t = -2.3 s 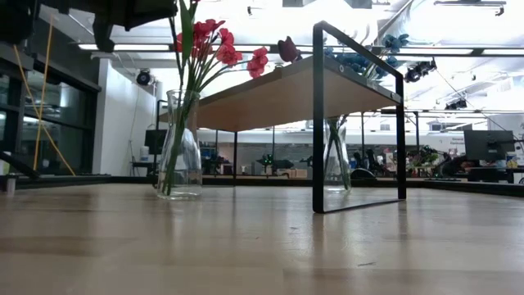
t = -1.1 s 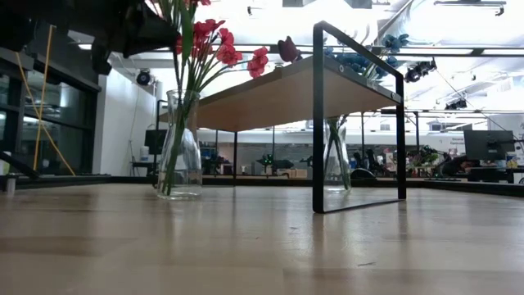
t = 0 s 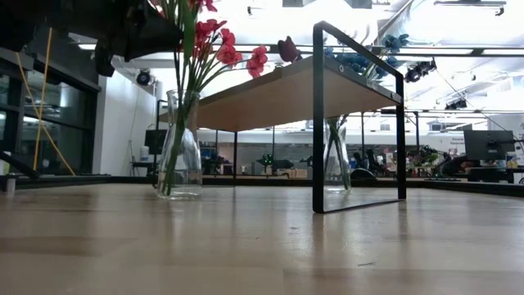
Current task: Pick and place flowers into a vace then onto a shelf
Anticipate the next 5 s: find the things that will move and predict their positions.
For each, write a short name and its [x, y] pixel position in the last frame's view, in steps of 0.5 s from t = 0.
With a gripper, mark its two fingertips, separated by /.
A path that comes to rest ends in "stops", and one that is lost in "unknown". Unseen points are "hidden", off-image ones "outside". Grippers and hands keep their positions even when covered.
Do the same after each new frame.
red blossom sprig: [177, 73] [176, 80] [174, 86] [169, 88] stops
robot's left gripper: [178, 45]/[184, 33] [179, 50]/[191, 28] [179, 57]/[193, 37] [159, 51]/[173, 34] [135, 42]/[146, 23] [128, 46]/[127, 15] [124, 73]/[118, 47] [147, 95]/[151, 78] [152, 122]/[159, 107] stops

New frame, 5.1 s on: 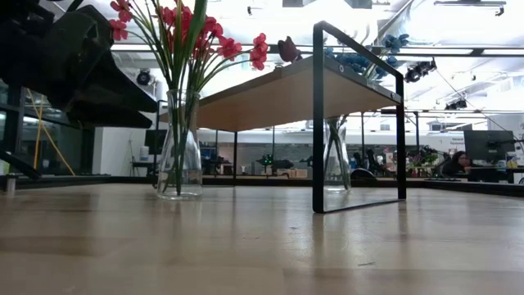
robot's left gripper: [151, 125]/[158, 107] [152, 123]/[159, 107] [164, 133]/[179, 114] [173, 133]/[187, 117] [178, 135]/[194, 123] [179, 135]/[196, 123] [179, 135]/[196, 123] [179, 135]/[196, 123] [179, 137]/[196, 122] [180, 136]/[197, 120] [179, 135]/[198, 118]

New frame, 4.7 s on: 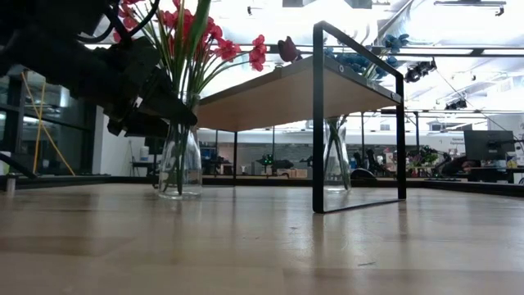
red blossom sprig: [169, 92] [168, 93] [165, 93] [163, 93] [158, 92] [158, 93] [158, 65] [157, 29] hidden hidden [186, 1]
clear glass vase: [182, 146] [181, 147] [179, 147] [176, 147] [178, 145] [180, 144] [174, 109] [165, 66] [160, 16] [175, 1] [185, 20]
red tulip and blossom bunch: [205, 88] [204, 90] [202, 92] [199, 93] [192, 98] [191, 100] [185, 71] [176, 33] hidden hidden [194, 2]
robot's left gripper: [180, 136]/[197, 120] [178, 135]/[198, 118] [177, 134]/[198, 116] [177, 135]/[194, 122] [179, 134]/[191, 124] [180, 133]/[192, 123] [171, 128]/[182, 115] [161, 76]/[172, 64] [166, 7]/outside outside [185, 9]/[200, 4]

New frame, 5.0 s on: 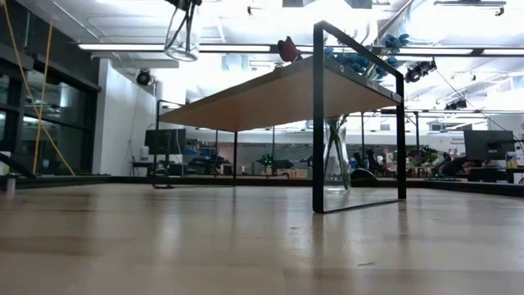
red blossom sprig: [186, 1] [201, 7] [217, 13] [215, 39] [219, 48] [219, 49] [220, 47] [219, 47] stops
clear glass vase: [185, 20] [201, 34] [218, 47] [216, 72] [219, 80] stops
red tulip and blossom bunch: [194, 2] [211, 9] [228, 16] [227, 41] [232, 48] [232, 49] [236, 47] stops
robot's left gripper: [185, 9]/[200, 4] [198, 9]/[211, 2] [214, 40]/[226, 33] [214, 66]/[226, 60] [218, 76]/[230, 71] [216, 80]/[231, 74] [219, 80]/[234, 73] [218, 81]/[232, 74] [219, 81]/[234, 73] [219, 81]/[233, 73] [215, 83]/[234, 74]

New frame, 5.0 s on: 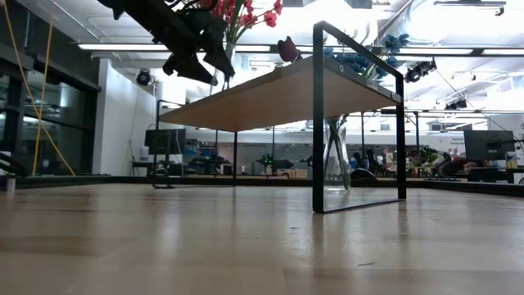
robot's left gripper: [215, 83]/[234, 74] [215, 84]/[234, 72] [207, 60]/[223, 41] [187, 31]/outside [180, 28]/outside [175, 36]/[186, 9] stops
robot's right gripper: outside outside outside outside outside outside [408, 29]/[415, 27] [420, 44]/[426, 41] [454, 95]/[460, 94] [438, 121]/[446, 123] [411, 141]/[420, 145]

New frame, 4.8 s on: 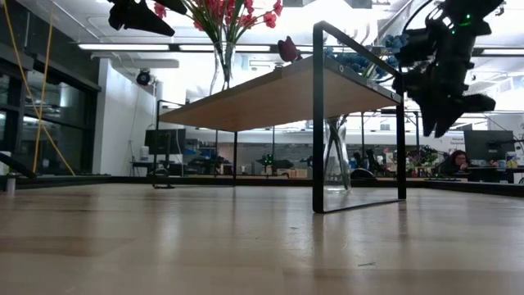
robot's right gripper: [428, 135]/[437, 137] [394, 145]/[402, 149] [393, 147]/[401, 151] [392, 148]/[400, 151] [394, 164]/[403, 168] [384, 162]/[392, 167] [388, 160]/[397, 165] [390, 169]/[398, 175] [383, 159]/[390, 165] [373, 151]/[379, 156] [368, 147]/[372, 151]

